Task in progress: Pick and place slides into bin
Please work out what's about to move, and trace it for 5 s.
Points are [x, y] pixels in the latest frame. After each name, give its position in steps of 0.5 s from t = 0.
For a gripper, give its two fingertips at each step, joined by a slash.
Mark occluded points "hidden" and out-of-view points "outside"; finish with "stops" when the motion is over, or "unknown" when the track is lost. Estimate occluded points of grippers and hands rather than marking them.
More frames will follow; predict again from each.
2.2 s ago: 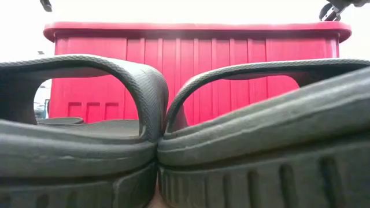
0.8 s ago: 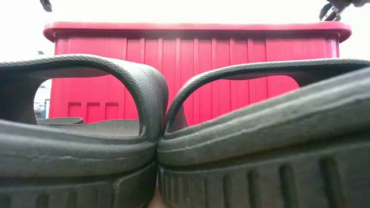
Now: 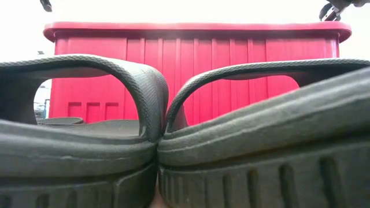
left gripper: [46, 11]/[51, 11] [46, 11]/[51, 11] [46, 11]/[51, 11] [48, 10]/[53, 10] [50, 12]/[56, 12] [50, 13]/[55, 14] [49, 14]/[54, 15] stops
right gripper: [320, 19]/[326, 24] [320, 19]/[326, 23] [317, 12]/[323, 20] [317, 5]/[320, 10] outside outside outside outside outside outside outside

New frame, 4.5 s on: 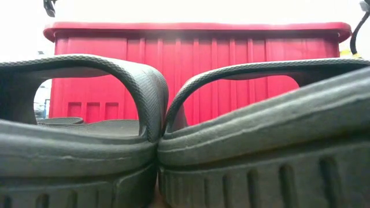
black slide sandal: hidden hidden hidden hidden hidden hidden [318, 8] [282, 18] hidden hidden hidden
right gripper: outside outside outside outside outside outside [325, 1]/[334, 6] [282, 11]/[292, 16] [240, 31]/[252, 34] [234, 39]/[248, 42] [231, 36]/[243, 41]

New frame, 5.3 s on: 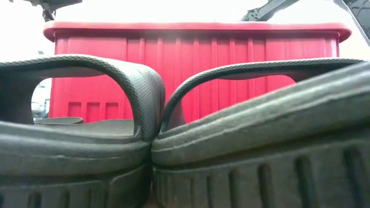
red plastic bin: [197, 87] [197, 86] [198, 86] [200, 86] [203, 86] stops
left gripper: [47, 23]/[53, 23] [47, 23]/[53, 23] [47, 23]/[53, 23] [47, 23]/[53, 23] [47, 24]/[53, 23] [47, 24]/[53, 24] [47, 24]/[53, 24] [48, 23]/[53, 22] [49, 19]/[54, 19] [49, 15]/[55, 16] outside
right gripper: [228, 35]/[240, 40] [236, 35]/[255, 43] [247, 36]/[278, 46] [248, 36]/[280, 46] [248, 35]/[281, 45] [248, 33]/[279, 42] [247, 24]/[266, 29] [246, 19]/[258, 20] outside outside outside

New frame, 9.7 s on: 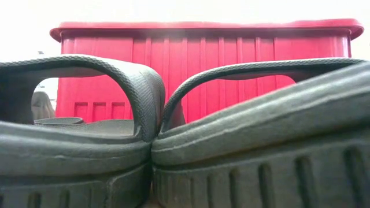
black slide sandal: hidden hidden hidden hidden [288, 0] [268, 0] [242, 0] hidden hidden hidden hidden
right gripper: outside outside outside outside outside outside outside outside [224, 31]/[236, 36] [225, 34]/[238, 40] [239, 38]/[263, 49]

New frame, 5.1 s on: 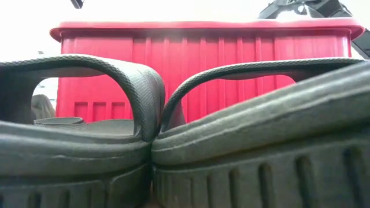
red plastic bin: [206, 86] [210, 86] [214, 86] stops
left gripper: [76, 8]/[80, 8] [76, 8]/[80, 8] [76, 9]/[80, 9] [76, 9]/[80, 9] [76, 9]/[80, 9] [76, 8]/[81, 8] [74, 5]/[79, 5] [67, 3]/[71, 3] [61, 5]/[66, 5] [59, 8]/[64, 8] [60, 9]/[65, 9]
right gripper: [243, 39]/[269, 51] [247, 44]/[274, 54] [250, 47]/[277, 57] [250, 47]/[277, 58] [249, 47]/[275, 57] [235, 35]/[251, 41] [216, 15]/[251, 14] [232, 3]/[276, 0] outside outside outside

